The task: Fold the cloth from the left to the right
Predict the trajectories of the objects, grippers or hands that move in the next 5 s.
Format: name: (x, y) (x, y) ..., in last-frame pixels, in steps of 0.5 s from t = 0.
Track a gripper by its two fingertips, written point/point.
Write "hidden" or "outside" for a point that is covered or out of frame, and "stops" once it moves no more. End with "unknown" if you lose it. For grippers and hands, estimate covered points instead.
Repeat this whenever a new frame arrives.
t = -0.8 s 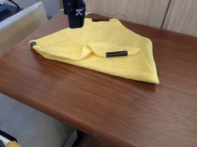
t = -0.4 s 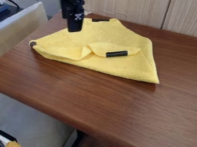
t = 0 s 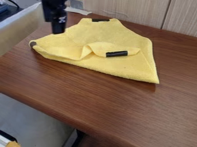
yellow cloth: (102, 50) (102, 50) (101, 50) (100, 49) (99, 49) (103, 51) (110, 52) (118, 54) (122, 55) (121, 56) (119, 55)
black robot gripper: (58, 33)/(50, 21) (45, 39)/(36, 29) (40, 45)/(32, 36) (38, 46)/(33, 41) (37, 45)/(35, 42) (55, 45)/(54, 44) (86, 47)/(84, 45) (116, 49)/(115, 47) (135, 55)/(133, 50) (135, 64)/(130, 50) (132, 61)/(127, 42)

